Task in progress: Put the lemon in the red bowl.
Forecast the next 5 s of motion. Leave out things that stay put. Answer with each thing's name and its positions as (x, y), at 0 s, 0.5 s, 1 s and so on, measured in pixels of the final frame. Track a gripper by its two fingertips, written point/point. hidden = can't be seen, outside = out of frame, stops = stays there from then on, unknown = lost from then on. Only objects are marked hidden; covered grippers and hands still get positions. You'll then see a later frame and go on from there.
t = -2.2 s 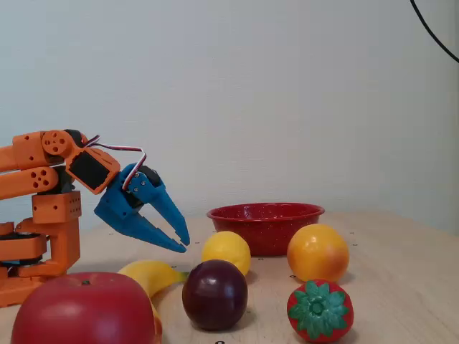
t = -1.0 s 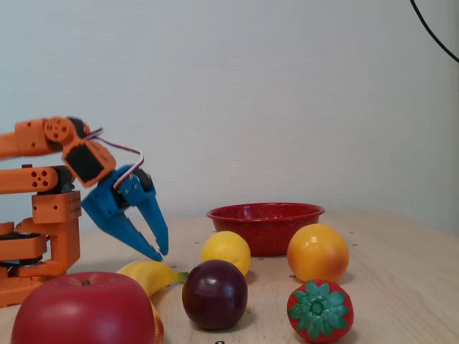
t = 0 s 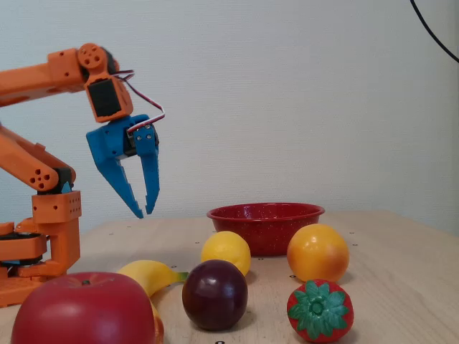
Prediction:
orange fruit: (318, 254) (318, 254) (318, 254) (318, 254) (318, 254) (318, 254) (323, 254) (331, 254) stops
blue gripper: (141, 217)/(149, 213) (132, 216)/(193, 196) (138, 231)/(236, 201) (154, 247)/(257, 217) (169, 259)/(275, 230) (176, 270)/(281, 244) (181, 277)/(289, 253) (187, 277)/(296, 252) (188, 279)/(293, 257) (189, 280)/(291, 263) (189, 282)/(289, 269)

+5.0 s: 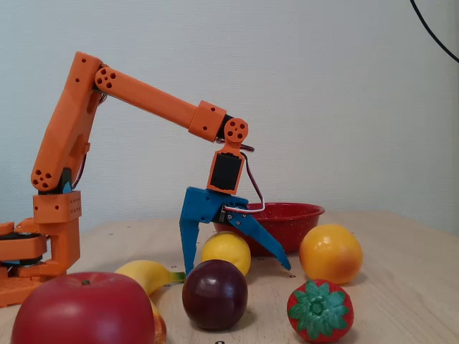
yellow lemon: (226, 255) (226, 255) (227, 255) (224, 242) (220, 225) (215, 208) (228, 165) (247, 133) (259, 157) (268, 195) (277, 224)
blue gripper: (189, 282)/(289, 269) (194, 282)/(283, 275) (198, 281)/(280, 278) (195, 264)/(270, 263) (191, 243)/(259, 244) (187, 221)/(248, 225) (206, 183)/(260, 174) (234, 156)/(274, 132) (251, 179)/(281, 152) (249, 207)/(285, 181) (242, 221)/(288, 193)

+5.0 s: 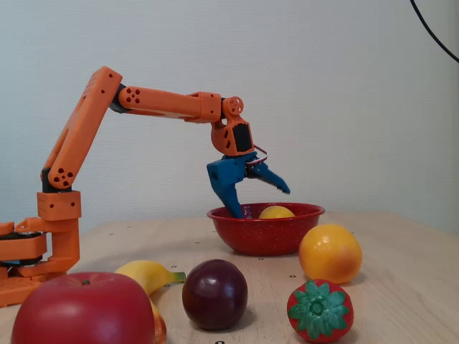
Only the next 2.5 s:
yellow lemon: (277, 224) (259, 224) (273, 224) (281, 225) (279, 225) (276, 224)
blue gripper: (242, 221)/(288, 193) (250, 183)/(256, 178) (216, 199)/(222, 193) (194, 233)/(199, 226) (189, 252)/(192, 244) (185, 250)/(189, 243)

